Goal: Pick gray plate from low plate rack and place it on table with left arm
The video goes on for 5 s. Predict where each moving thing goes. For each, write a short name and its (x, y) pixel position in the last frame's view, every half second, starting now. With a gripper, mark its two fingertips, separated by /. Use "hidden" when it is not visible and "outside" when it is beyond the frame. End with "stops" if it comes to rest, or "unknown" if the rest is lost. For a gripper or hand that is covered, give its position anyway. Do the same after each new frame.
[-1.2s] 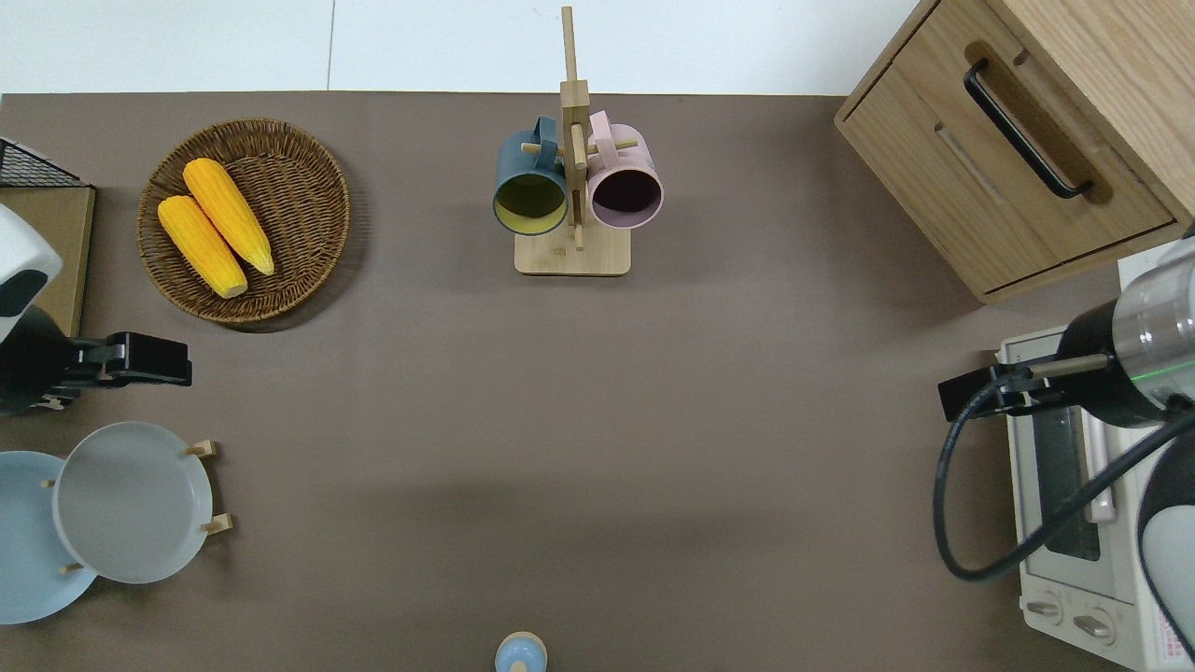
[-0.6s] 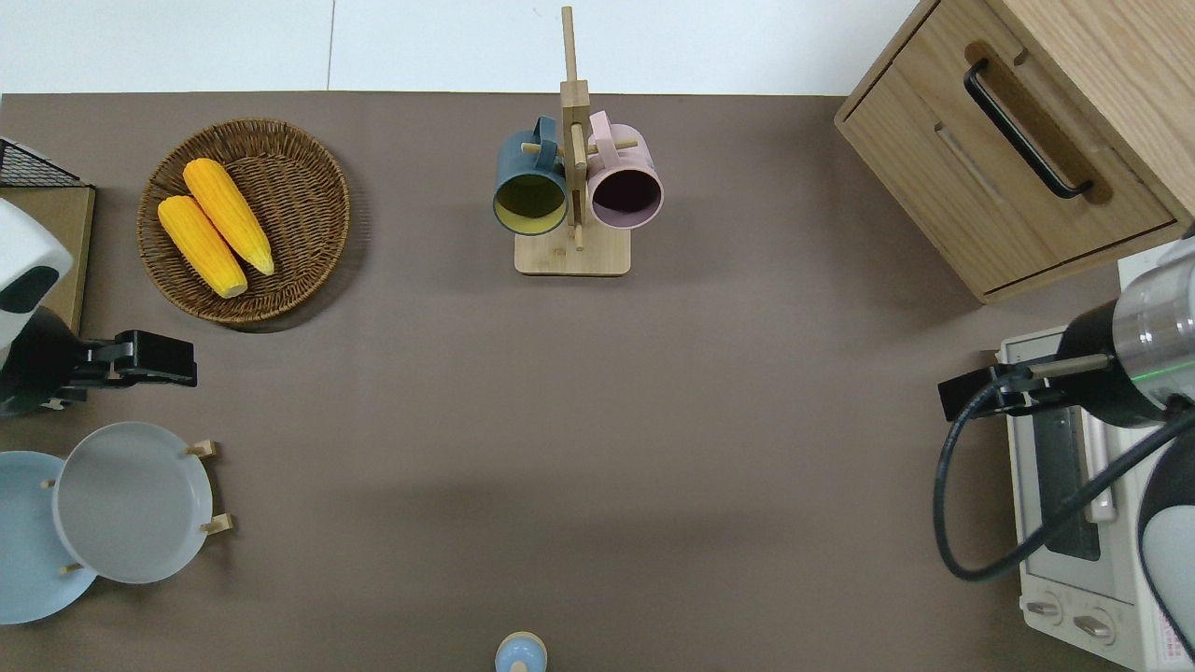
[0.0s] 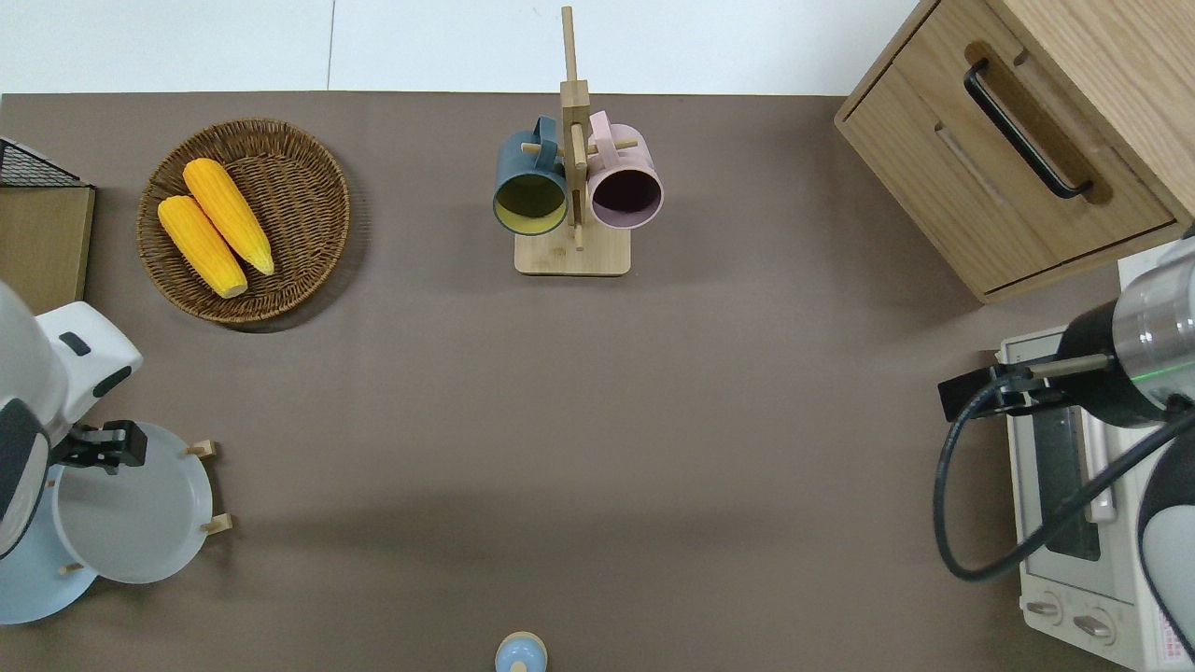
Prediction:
gray plate: (133, 502) (133, 502) (126, 500) (115, 493) (167, 483) (244, 473) (334, 472) (359, 477) stops
left gripper: (142, 441)/(136, 459) (124, 464)/(99, 490) (104, 475)/(79, 497) (65, 476)/(53, 489) (112, 467)/(103, 480) (186, 458)/(179, 471) (281, 458)/(273, 472) (311, 463)/(288, 478) (302, 440)/(258, 460) (267, 388)/(243, 407) (231, 336)/(228, 354)

